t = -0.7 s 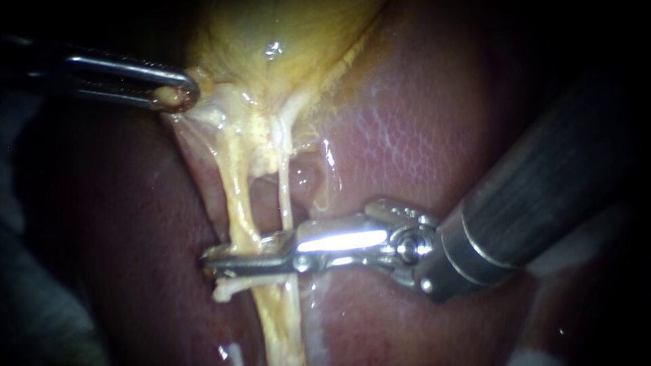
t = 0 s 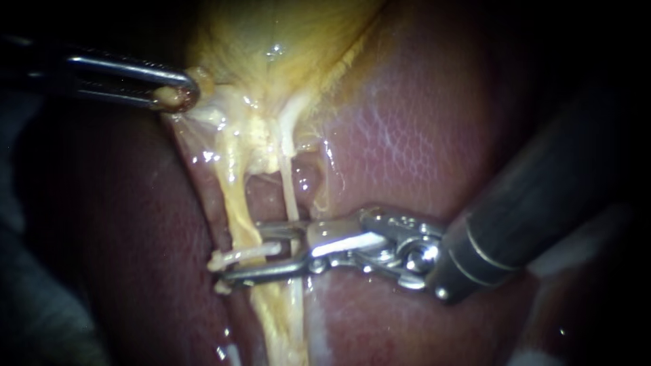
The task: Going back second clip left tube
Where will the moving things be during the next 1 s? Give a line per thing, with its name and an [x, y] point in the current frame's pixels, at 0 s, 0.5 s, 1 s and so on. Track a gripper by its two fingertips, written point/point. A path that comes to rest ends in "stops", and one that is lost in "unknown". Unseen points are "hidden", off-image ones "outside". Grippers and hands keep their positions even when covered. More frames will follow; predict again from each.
right gripper: [227, 233]/[221, 280] [314, 200]/[312, 262] [416, 166]/[418, 241]

